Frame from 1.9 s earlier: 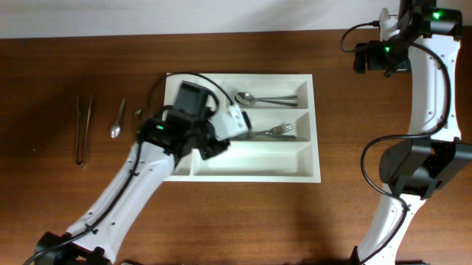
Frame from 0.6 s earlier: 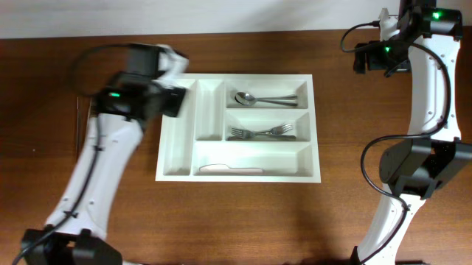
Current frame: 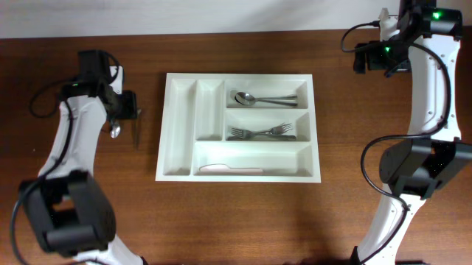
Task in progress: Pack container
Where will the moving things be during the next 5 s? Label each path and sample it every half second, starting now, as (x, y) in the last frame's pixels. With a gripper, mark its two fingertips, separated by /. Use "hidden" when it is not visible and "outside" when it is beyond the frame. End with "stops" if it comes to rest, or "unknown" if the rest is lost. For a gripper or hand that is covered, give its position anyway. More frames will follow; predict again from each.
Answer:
small metal teaspoon: (137, 127) (137, 127) (137, 127) hidden hidden (197, 104) (208, 112) (216, 118) stops
robot's left gripper: (111, 111)/(133, 109) (128, 122)/(146, 121) (138, 125)/(141, 125) (137, 119)/(137, 119) (162, 85)/(162, 85) (197, 91)/(197, 91) (200, 101)/(218, 101) (149, 101)/(172, 103) (106, 105)/(129, 107) (104, 108)/(125, 109) (113, 122)/(131, 122)

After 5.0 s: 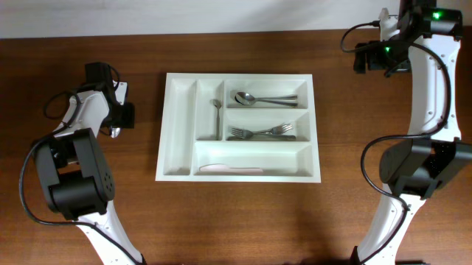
small metal teaspoon: (118, 120) (118, 120) (118, 120) (118, 119) (113, 113) (129, 105) (176, 104) (202, 114) (210, 120) stops
robot's left gripper: (113, 122)/(131, 122) (115, 118)/(128, 118) (116, 116)/(126, 116) (124, 116)/(124, 116) (124, 116)/(124, 116) (119, 91)/(119, 91) (185, 101)/(185, 101) (202, 112)/(204, 112) (178, 105)/(191, 106) (87, 127)/(102, 124) (71, 130)/(83, 127)

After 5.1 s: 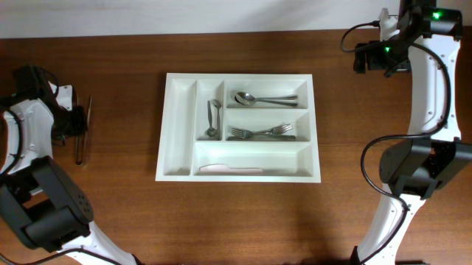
metal tongs: (83, 130) (85, 126) (88, 122) (90, 118) (156, 104) (183, 108) (183, 120) (183, 126) stops
robot's left gripper: (75, 132)/(85, 130) (84, 139)/(94, 138) (93, 142)/(93, 142) (98, 125)/(98, 125) (167, 106)/(167, 106) (189, 113)/(189, 113) (187, 133)/(187, 133) (169, 115)/(200, 116) (83, 85)/(123, 79) stops
robot's right gripper: (354, 68)/(391, 67) (354, 68)/(391, 67) (355, 68)/(391, 67) (355, 68)/(391, 67) (355, 68)/(391, 67) (355, 68)/(391, 67) (355, 68)/(391, 67) (355, 68)/(391, 67) (355, 68)/(391, 67) (355, 67)/(391, 66) (389, 47)/(449, 36)

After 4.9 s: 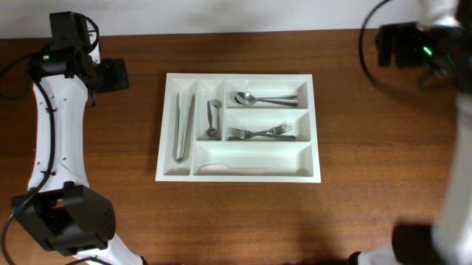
robot's left gripper: (82, 86)/(122, 79) (82, 86)/(122, 79) (81, 86)/(121, 79) (81, 86)/(121, 79) (81, 86)/(121, 79) (81, 86)/(121, 79) (81, 86)/(121, 79) (64, 67)/(119, 63) outside/(40, 207) (42, 203)/(103, 193) (100, 162)/(146, 159)
robot's right gripper: (380, 40)/(433, 33) (417, 136)/outside (425, 187)/outside (339, 160)/(386, 151) (328, 162)/(369, 155) stops

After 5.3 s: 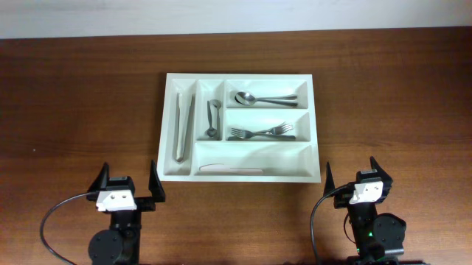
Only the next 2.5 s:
robot's left gripper: (108, 163)/(152, 160) (97, 166)/(139, 158) (100, 167)/(142, 160) (114, 167)/(155, 164) stops

